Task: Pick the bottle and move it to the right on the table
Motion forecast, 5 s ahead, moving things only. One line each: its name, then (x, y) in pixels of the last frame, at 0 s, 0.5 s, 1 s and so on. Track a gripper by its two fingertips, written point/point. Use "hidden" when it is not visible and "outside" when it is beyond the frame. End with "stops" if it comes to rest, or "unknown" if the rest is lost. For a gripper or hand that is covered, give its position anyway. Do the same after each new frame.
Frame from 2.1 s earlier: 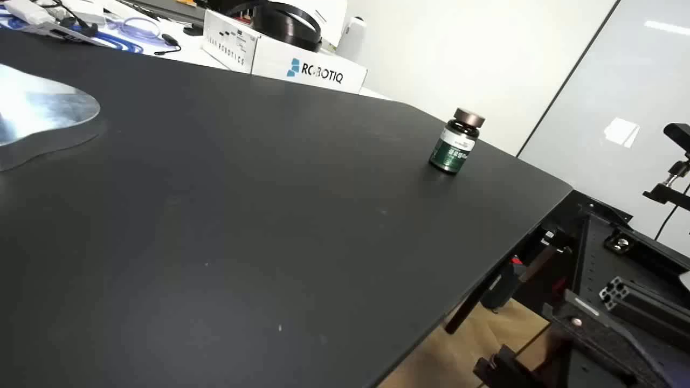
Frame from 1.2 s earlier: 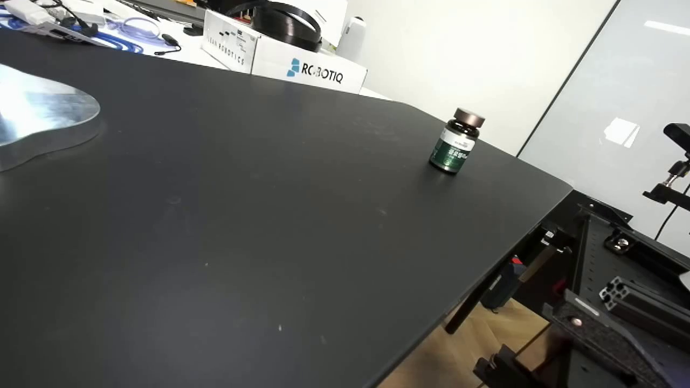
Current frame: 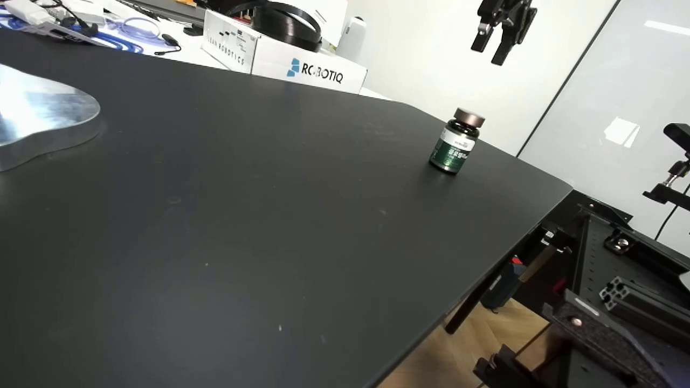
dark bottle with green label: (456, 141) (456, 141) (456, 141) (458, 142) (467, 138) (490, 100) (511, 85) (528, 101) (520, 130) (515, 138) (509, 136)
gripper: (495, 63)/(477, 51) (488, 96)/(467, 87) (486, 110)/(465, 104) (482, 123)/(464, 119) (485, 125)/(471, 122) (508, 80)/(495, 73) (530, 71)/(518, 63) (546, 89)/(533, 83) (536, 119)/(522, 115) (530, 125)/(516, 123) (526, 123)/(512, 120)

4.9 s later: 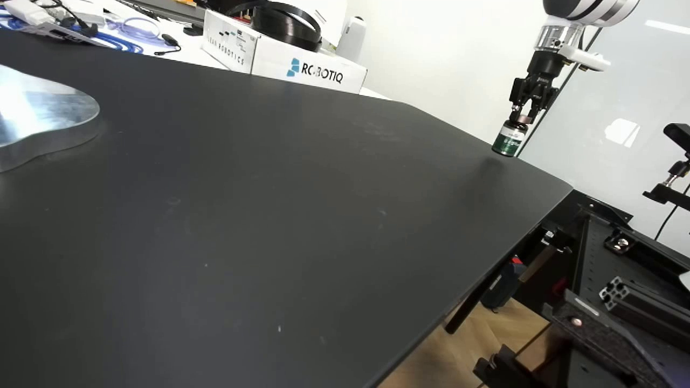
gripper: (527, 123)/(513, 121) (521, 124)/(508, 120) (519, 128)/(506, 124) (526, 122)/(506, 115) (544, 88)/(524, 77) (548, 88)/(529, 77) (538, 109)/(516, 100) (529, 119)/(505, 111) (526, 125)/(502, 116) (522, 127)/(497, 118) (523, 130)/(502, 123)

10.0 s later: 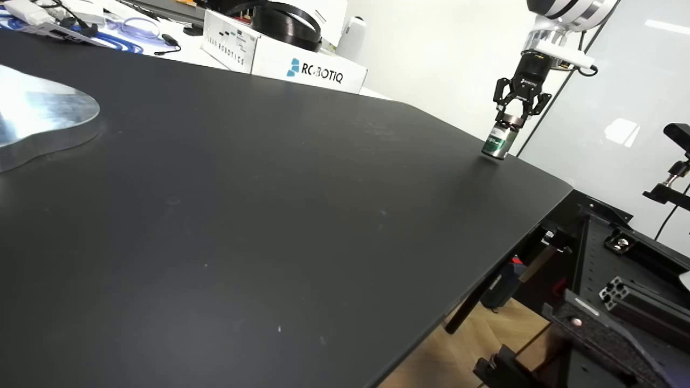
dark bottle with green label: (501, 138) (501, 136) (492, 127) (484, 122) stops
gripper: (517, 128)/(499, 122) (517, 128)/(499, 122) (508, 122)/(490, 113) (497, 116)/(482, 104) (497, 117)/(482, 106) (497, 117)/(482, 106) (494, 120)/(481, 109) (493, 122)/(484, 112) stops

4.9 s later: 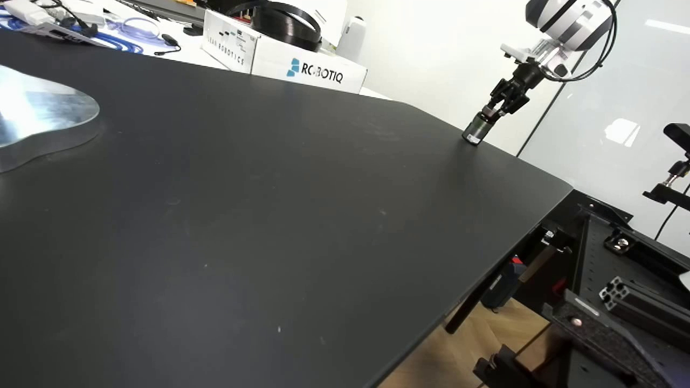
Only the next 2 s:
gripper: (492, 121)/(485, 113) (492, 121)/(486, 112) (496, 117)/(487, 106) (500, 106)/(492, 95) (504, 105)/(496, 93)

